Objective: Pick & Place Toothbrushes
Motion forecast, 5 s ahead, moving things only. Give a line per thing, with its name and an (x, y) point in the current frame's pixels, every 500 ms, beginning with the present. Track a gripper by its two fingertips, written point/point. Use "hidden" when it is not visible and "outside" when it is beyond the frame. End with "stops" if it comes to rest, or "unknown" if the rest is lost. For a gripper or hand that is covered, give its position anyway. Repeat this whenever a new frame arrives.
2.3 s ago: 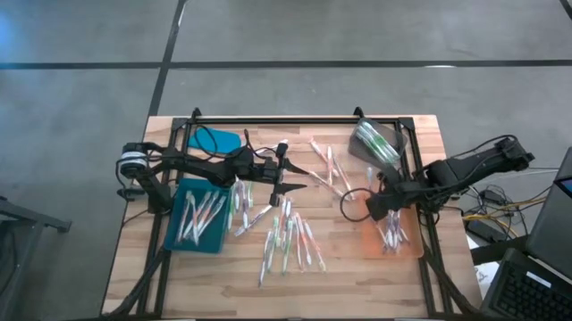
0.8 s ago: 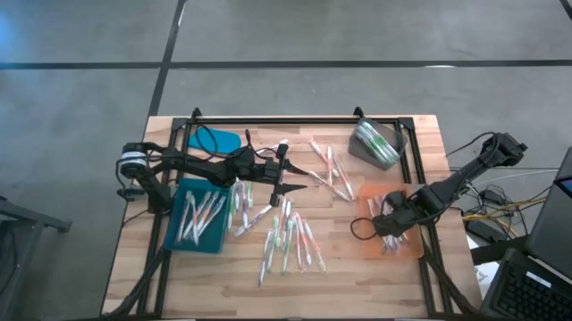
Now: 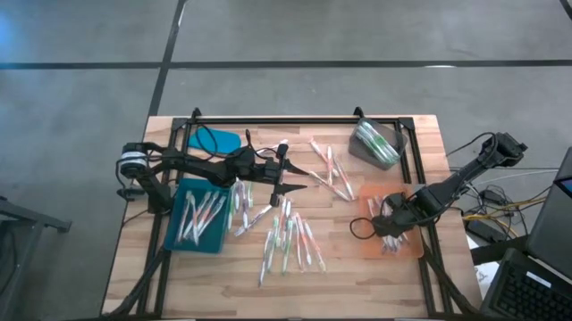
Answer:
robot's left gripper: (309, 175)/(307, 187) (309, 175)/(307, 187) (309, 175)/(307, 187) (309, 175)/(307, 187) (309, 175)/(307, 187) (307, 169)/(308, 179) (272, 154)/(279, 161) (247, 159)/(256, 163) (245, 167)/(253, 170) (247, 176)/(255, 179) (251, 176)/(257, 178)
robot's right gripper: (391, 231)/(393, 230) (387, 233)/(393, 231) (373, 225)/(379, 224) (365, 213)/(368, 211) (361, 193)/(361, 192) (360, 177)/(360, 177) stops

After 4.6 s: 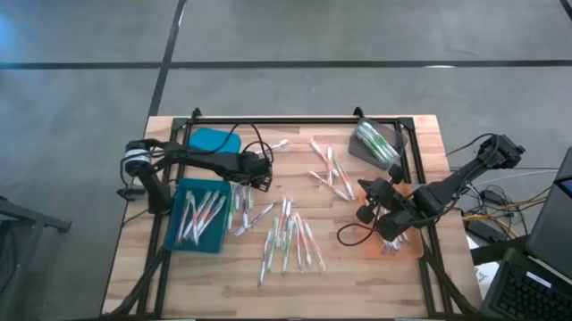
green wrapped toothbrush: (250, 186) (255, 184) (267, 183) (286, 184) (298, 185) stops
robot's left gripper: (247, 176)/(255, 179) (253, 176)/(257, 178) (274, 175)/(275, 175) (293, 177)/(294, 178) (308, 177)/(309, 178) stops
robot's right gripper: (358, 181)/(359, 181) (359, 181)/(359, 181) (359, 181)/(359, 181) (358, 182)/(359, 182) (339, 197)/(339, 197) (331, 186)/(331, 185) (326, 185)/(325, 179) (322, 179)/(322, 172) (318, 174)/(319, 169) stops

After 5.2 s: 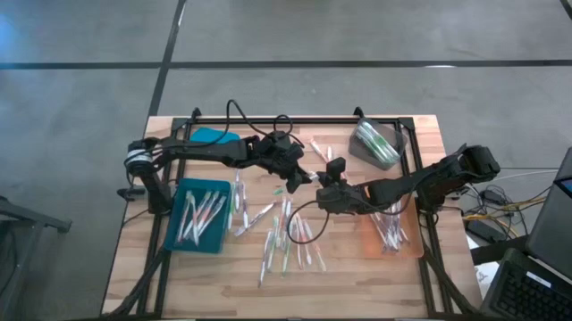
green wrapped toothbrush: (299, 183) (299, 183) (300, 186) (299, 192) (313, 182) (325, 167) (332, 148) (336, 125) (343, 108) (351, 114) (362, 113)
robot's left gripper: (309, 177)/(311, 181) (309, 170)/(313, 179) (311, 164)/(314, 174) (300, 145)/(305, 155) (286, 134)/(293, 144) (276, 136)/(284, 145) (285, 143)/(292, 153) (294, 151)/(300, 161) (296, 160)/(296, 172) (298, 177)/(293, 188) (296, 180)/(291, 190)
robot's right gripper: (317, 175)/(317, 174) (317, 175)/(317, 174) (316, 178)/(316, 176) (318, 186)/(317, 185) (332, 181)/(332, 179) (343, 168)/(344, 166) (353, 156)/(353, 155) (355, 135)/(356, 133) (362, 121)/(363, 119) (372, 134)/(374, 132) (380, 138)/(382, 136)

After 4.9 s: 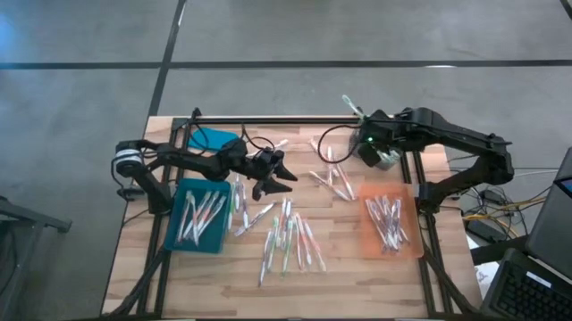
green wrapped toothbrush: (360, 114) (369, 114) (372, 128) (372, 133) (373, 136) (373, 137) stops
robot's right gripper: (379, 137)/(381, 135) (385, 136)/(386, 135) (392, 153)/(393, 152) (393, 157)/(394, 156) (390, 156)/(392, 155) (389, 158)/(391, 157) (388, 157)/(390, 156) (388, 157)/(392, 153) (385, 155)/(393, 149) (380, 143)/(386, 139) (369, 136)/(373, 134)

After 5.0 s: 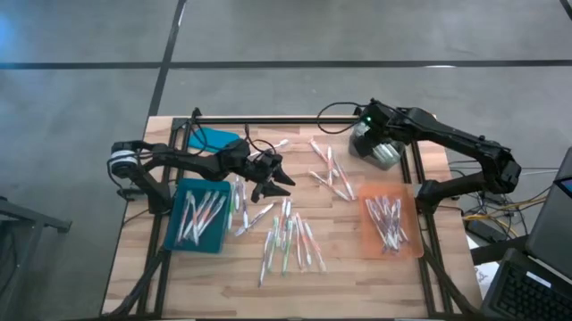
robot's left gripper: (295, 185)/(290, 195) (295, 185)/(290, 195) (293, 196)/(287, 207) (294, 209)/(288, 222) (293, 210)/(285, 223) (286, 202)/(280, 213) (286, 199)/(279, 209) (296, 215)/(287, 224) (290, 203)/(280, 208) (287, 205)/(276, 208) (286, 207)/(275, 208)
robot's right gripper: (369, 136)/(373, 134) (354, 148)/(355, 147) (356, 171)/(356, 171) (360, 178)/(360, 178) (349, 183)/(349, 183) stops

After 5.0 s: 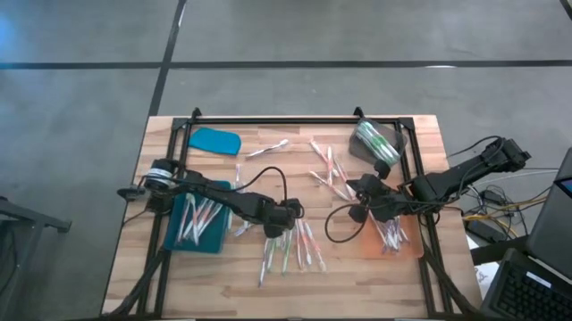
orange wrapped toothbrush: (282, 221) (282, 221) (279, 221) (279, 217) (285, 200) (282, 176) (231, 124) (213, 117) (203, 97) (200, 96) (208, 125)
robot's left gripper: (286, 207)/(275, 208) (283, 207)/(275, 208) (280, 208)/(276, 208) (282, 205)/(280, 205) (290, 191)/(288, 191) (278, 160)/(278, 161) (229, 118)/(230, 120) (219, 112)/(221, 113) (211, 92)/(213, 93) (204, 88)/(206, 89) (204, 130)/(205, 131)

